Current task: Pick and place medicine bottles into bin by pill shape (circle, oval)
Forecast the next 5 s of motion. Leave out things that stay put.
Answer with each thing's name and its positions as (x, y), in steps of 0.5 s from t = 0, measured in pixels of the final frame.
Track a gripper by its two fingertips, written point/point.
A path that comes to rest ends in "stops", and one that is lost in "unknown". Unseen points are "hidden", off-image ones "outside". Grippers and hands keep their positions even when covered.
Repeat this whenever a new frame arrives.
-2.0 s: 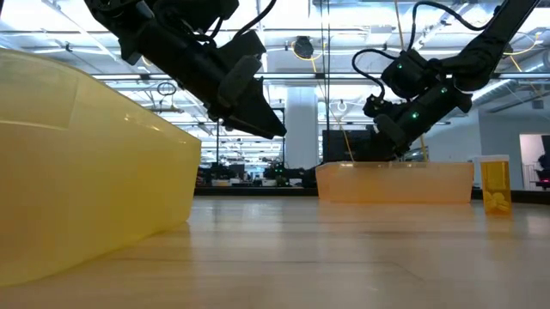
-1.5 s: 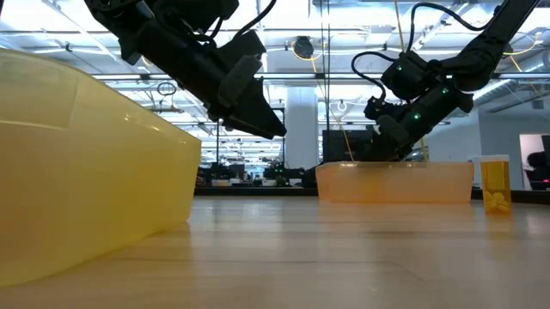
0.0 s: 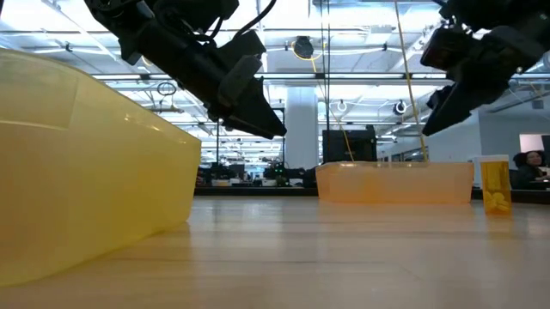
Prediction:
amber pill bottle with white cap: (496, 185) (496, 185) (496, 185) (516, 185) (527, 185) (526, 185) (529, 184) (494, 161) (428, 131) (411, 139) (409, 155)
robot's right gripper: (436, 116)/(425, 127) (475, 110)/(454, 124) (510, 129)/(481, 145) (501, 135)/(473, 148) (516, 137)/(485, 151) (538, 149)/(501, 162) (533, 148)/(508, 158) (503, 137)/(484, 145) (425, 99)/(417, 105) (399, 107)/(399, 111) (402, 136)/(404, 137)

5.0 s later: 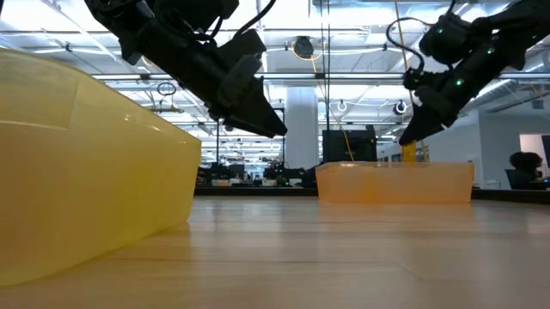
robot's left gripper: (275, 135)/(286, 133) (277, 133)/(288, 130) (277, 133)/(288, 130) (277, 133)/(288, 130) (277, 126)/(288, 123) (263, 92)/(274, 89) (252, 103)/(254, 102) (237, 118)/(237, 118) (196, 97)/(196, 97) (161, 85)/(161, 85) (151, 81)/(151, 81)
robot's right gripper: (402, 136)/(404, 137) (397, 151)/(400, 152) (400, 163)/(404, 164) (402, 165)/(406, 167) (395, 145)/(400, 148) (408, 112)/(407, 117) (416, 92)/(415, 92) (413, 82)/(413, 82) (421, 86)/(421, 86) (427, 89)/(427, 89) (430, 75)/(430, 75)

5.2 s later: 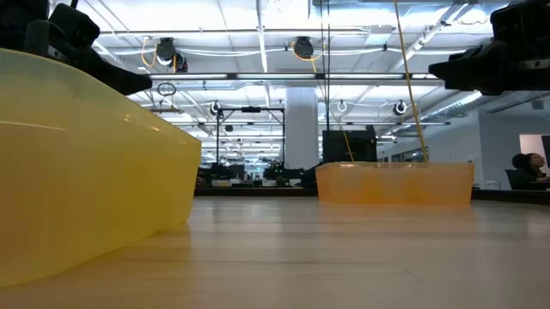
robot's left gripper: (151, 80)/(151, 80) (151, 80)/(151, 80) (142, 82)/(142, 82) (128, 74)/(127, 74) (120, 65)/(119, 65) (126, 72)/(126, 72) stops
robot's right gripper: (433, 69)/(433, 69) (432, 85)/(432, 85) (434, 82)/(434, 82) stops

